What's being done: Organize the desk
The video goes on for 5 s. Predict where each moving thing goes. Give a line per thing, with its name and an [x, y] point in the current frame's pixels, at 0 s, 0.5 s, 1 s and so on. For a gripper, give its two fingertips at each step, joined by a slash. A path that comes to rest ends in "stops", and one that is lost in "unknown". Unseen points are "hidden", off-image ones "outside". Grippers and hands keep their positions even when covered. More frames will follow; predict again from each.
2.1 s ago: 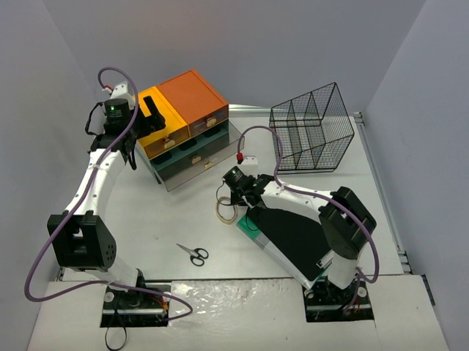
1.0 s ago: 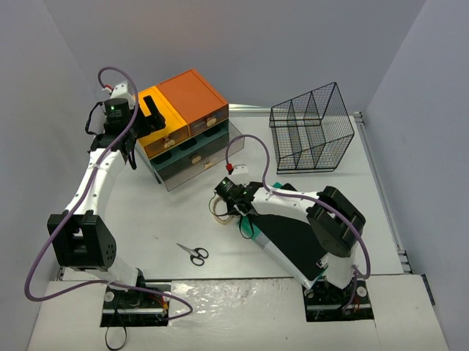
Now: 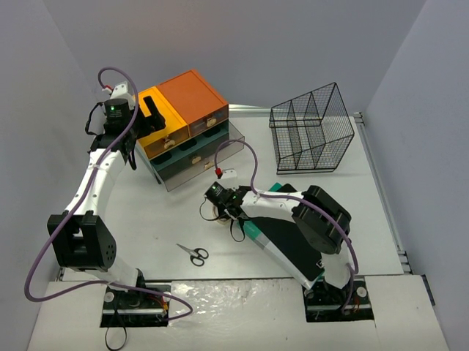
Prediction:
roll of beige tape: [224, 211] [220, 209] [201, 177] [204, 150] [193, 142] [190, 152] [196, 159] [198, 158] [198, 158] [190, 150] hidden
wide translucent drawer: [197, 155] [197, 155] [197, 155] [197, 155] [197, 155] [197, 155] [197, 155] [197, 155] [197, 155] [190, 146] [186, 141]
robot's right gripper: [226, 211]/[233, 210] [227, 211]/[227, 211] [210, 178]/[210, 178] [211, 152]/[211, 152] [198, 145]/[198, 145] [195, 151]/[197, 152] [190, 147]/[199, 151] [205, 154]/[216, 156] [215, 172]/[224, 174] [205, 152]/[214, 154] [198, 145]/[209, 147]

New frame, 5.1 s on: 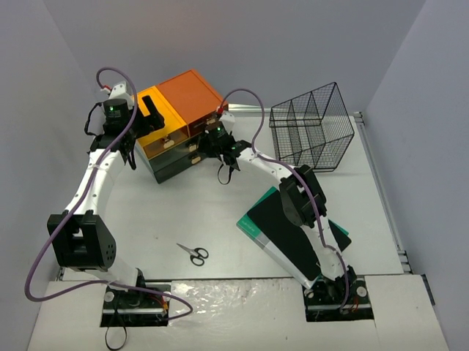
wide translucent drawer: [188, 152] [188, 152] [188, 152] [188, 152] [188, 152] [190, 155] [196, 164] [199, 169] stops
robot's right gripper: [199, 146]/[209, 148] [207, 171]/[216, 176] [200, 163]/[205, 170] [196, 159]/[199, 166] [194, 157]/[196, 161] [196, 159]/[197, 162] [207, 173]/[208, 176] [209, 178]/[210, 180] [208, 186]/[218, 191] [194, 193]/[206, 191] [200, 237]/[208, 231]

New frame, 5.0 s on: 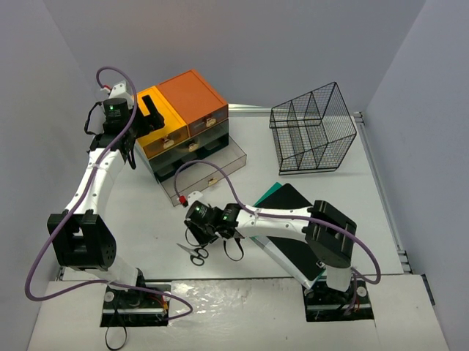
black-handled scissors: [194, 254] [194, 254] hidden hidden hidden hidden hidden hidden [193, 251] [196, 245] [198, 216]
robot's right gripper: [200, 239]/[208, 233] [199, 258]/[205, 250] [197, 261]/[203, 253] [194, 261]/[201, 251] [194, 259]/[201, 249] [191, 260]/[198, 251] [191, 260]/[196, 254] [189, 259]/[193, 254] [190, 253]/[192, 251] [199, 248]/[201, 247] [196, 221]/[199, 219]

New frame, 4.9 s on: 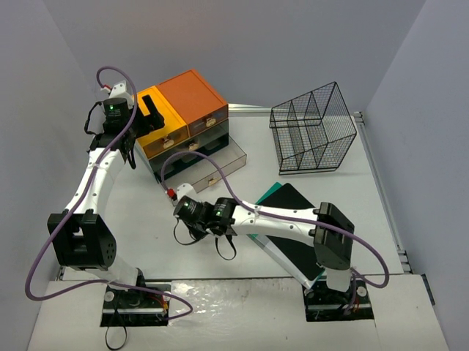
black-handled scissors: [196, 230] [202, 177] [204, 156] [204, 166] [207, 163] [207, 163] [205, 166] [202, 173] [201, 175] [201, 175] hidden
wide translucent drawer: [202, 171] [202, 171] [202, 171] [202, 171] [202, 171] [202, 171] [202, 171] [202, 171] [202, 171] [202, 171] [195, 161]
robot's right gripper: [194, 230]/[197, 228] [201, 184]/[204, 184] [198, 159]/[201, 160] [200, 166]/[202, 167] [205, 158]/[207, 160] [204, 164]/[206, 165] [202, 164]/[205, 167] [200, 162]/[206, 168] [208, 159]/[216, 163] [222, 185]/[226, 187] [210, 171]/[215, 173]

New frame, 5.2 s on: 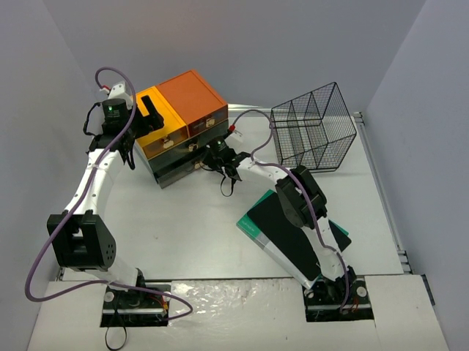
robot's left gripper: [138, 128]/[160, 119] [138, 128]/[160, 118] [138, 128]/[160, 118] [138, 128]/[160, 118] [138, 128]/[160, 119] [138, 128]/[160, 119] [136, 128]/[158, 118] [136, 128]/[158, 118] [132, 130]/[155, 120] [158, 149]/[182, 142] [198, 203]/[218, 196]
robot's right gripper: [205, 160]/[210, 163] [197, 151]/[205, 155] [208, 152]/[218, 155] [213, 152]/[216, 153] [209, 160]/[210, 161] [207, 159]/[207, 160] [200, 153]/[202, 154] [209, 153]/[212, 155] [217, 153]/[234, 157] [247, 190]/[266, 193] [260, 199]/[279, 203]

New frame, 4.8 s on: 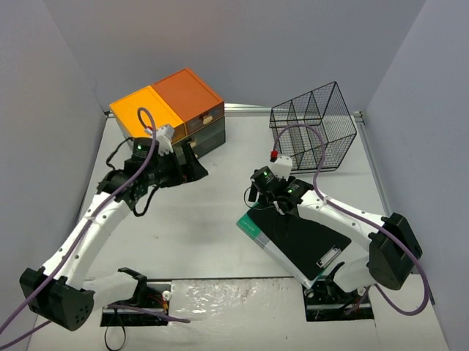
robot's left gripper: [185, 177]/[207, 172] [217, 210]/[236, 202] [234, 218]/[250, 209] [234, 229]/[251, 218] [237, 231]/[254, 219] [243, 240]/[259, 228] [244, 240]/[260, 228] [244, 240]/[260, 228] [243, 240]/[260, 229] [244, 239]/[261, 228] [245, 236]/[263, 225]
robot's right gripper: [255, 195]/[274, 198] [267, 209]/[286, 214] [272, 214]/[292, 221] [278, 211]/[299, 220] [288, 209]/[307, 222] [293, 214]/[312, 229] [308, 204]/[323, 221] [324, 201]/[337, 220] [330, 208]/[341, 226] [321, 203]/[333, 221] [304, 201]/[318, 217]

